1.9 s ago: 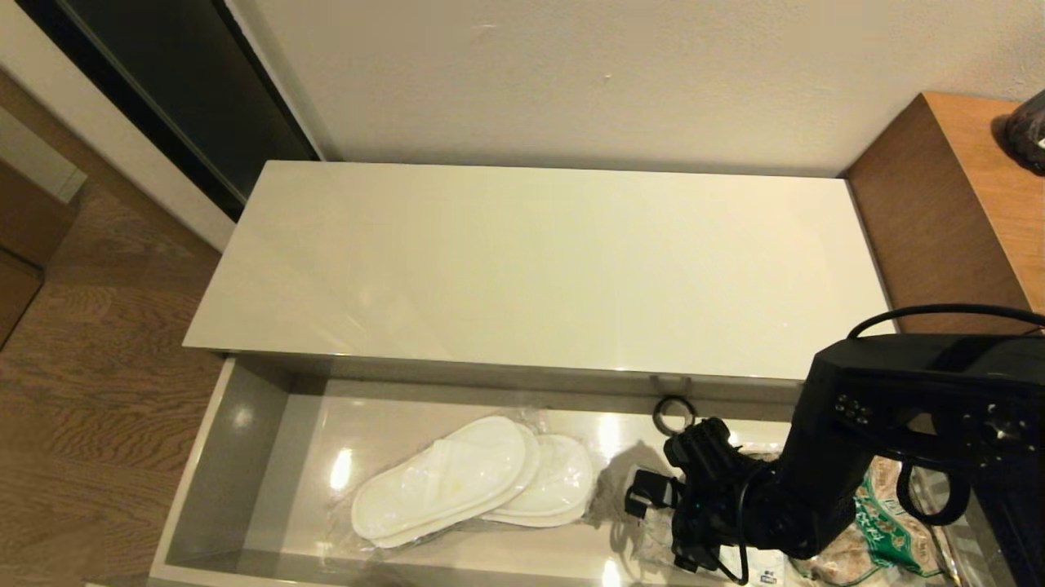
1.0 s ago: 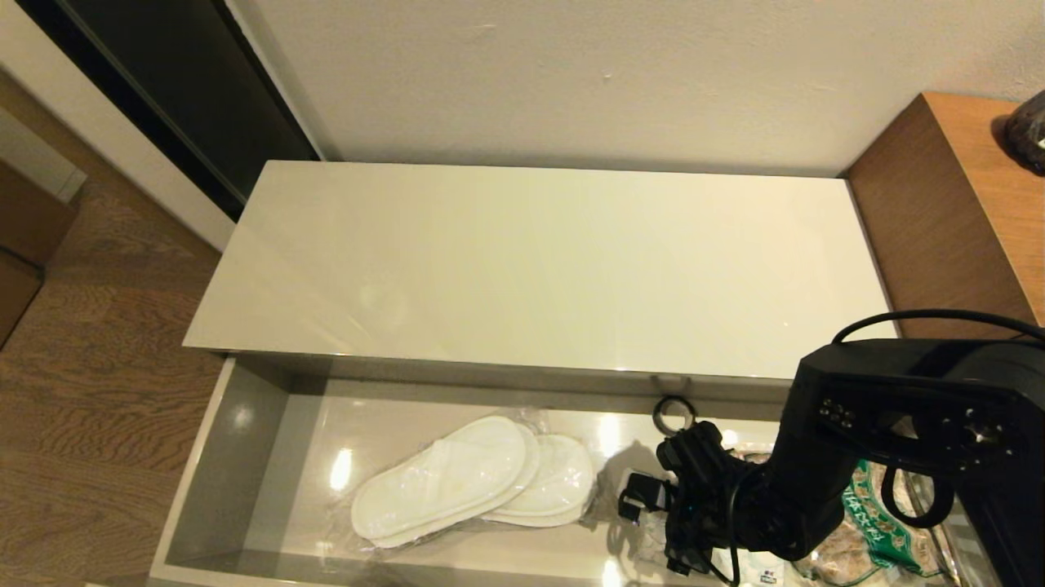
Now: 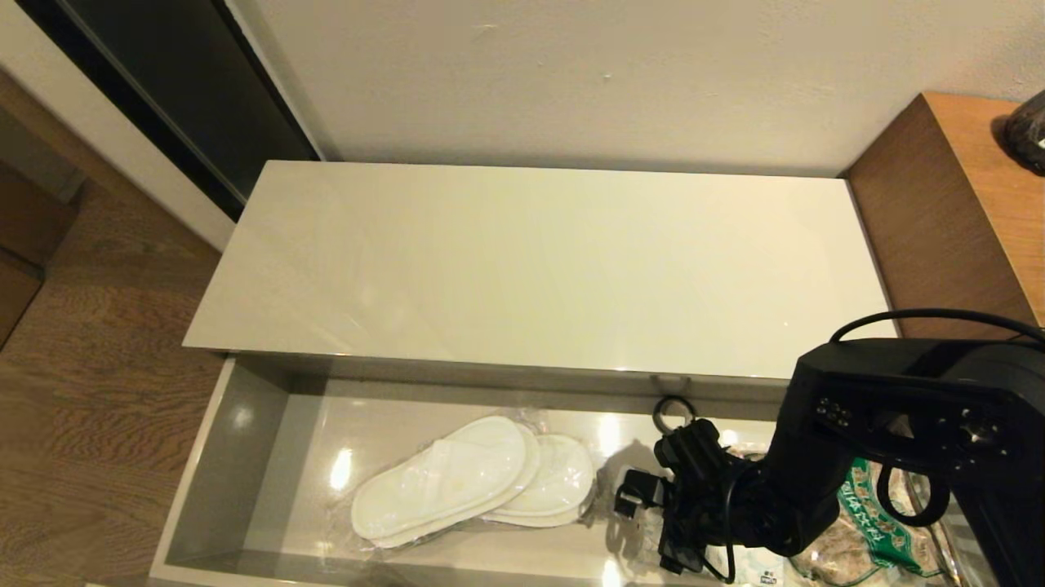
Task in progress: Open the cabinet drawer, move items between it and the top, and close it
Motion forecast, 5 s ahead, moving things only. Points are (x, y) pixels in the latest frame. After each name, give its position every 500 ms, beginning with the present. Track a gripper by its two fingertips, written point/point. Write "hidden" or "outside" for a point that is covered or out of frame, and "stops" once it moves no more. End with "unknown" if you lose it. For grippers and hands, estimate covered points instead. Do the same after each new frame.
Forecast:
white patterned tissue pack: (714, 543) (714, 543) (713, 545) (712, 548) (712, 548) (712, 547) (713, 544) (717, 541) (731, 531) (752, 513) (780, 485)
robot's right gripper: (651, 564)/(665, 492) (650, 563)/(664, 492) (651, 553)/(661, 502) (656, 528)/(657, 527) (656, 528)/(657, 527) (657, 528)/(657, 527) (664, 528)/(664, 526) (681, 526)/(681, 524) (715, 518)/(715, 516) (756, 517)/(757, 515) (797, 491)/(798, 488)

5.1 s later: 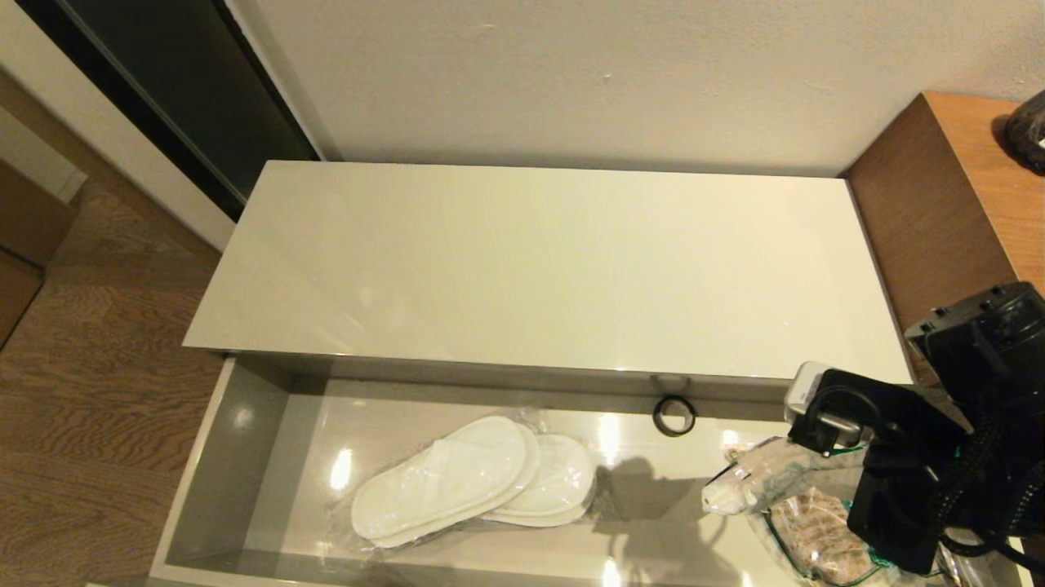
white patterned tissue pack: (787, 478) (809, 455) (815, 409) (818, 357) (774, 266) (781, 307) stops
robot's right gripper: (807, 481)/(808, 479) (847, 462)/(848, 459) (869, 416)/(870, 413) (867, 355)/(868, 353) (802, 227)/(803, 226) (766, 222)/(809, 198) (893, 238)/(982, 191) (1034, 422)/outside outside outside outside

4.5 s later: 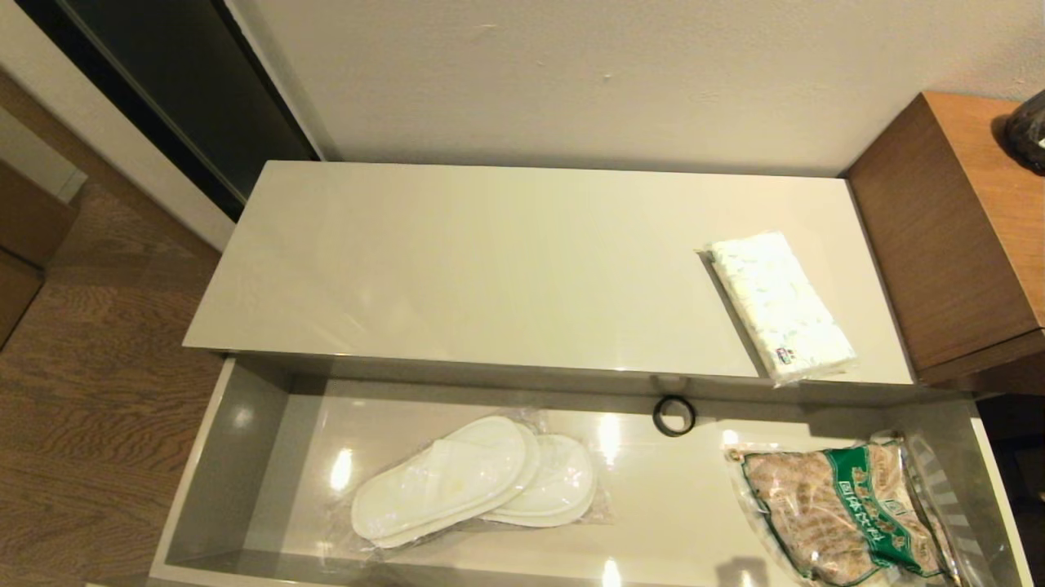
glossy beige cabinet drawer: (591, 476) (591, 476) (591, 476) (591, 476) (591, 476) (591, 476) (591, 476) (591, 476) (592, 444) (593, 364) (594, 323)
robot's right gripper: outside outside outside outside outside outside outside outside outside (794, 520)/(797, 521) (789, 416)/(791, 417)

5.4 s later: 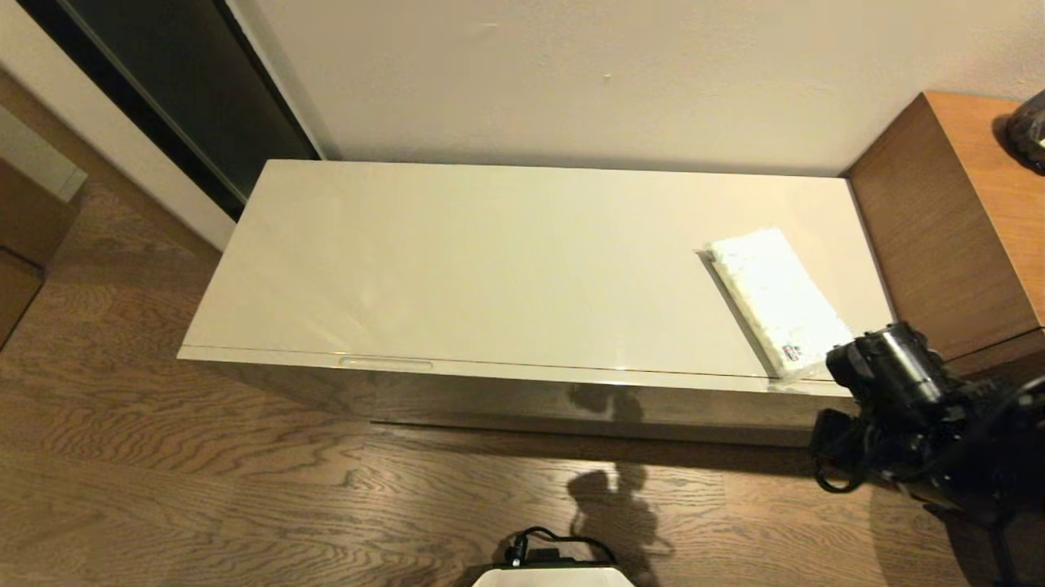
robot's right gripper: (838, 449)/(840, 450) outside outside outside outside outside outside outside outside outside outside

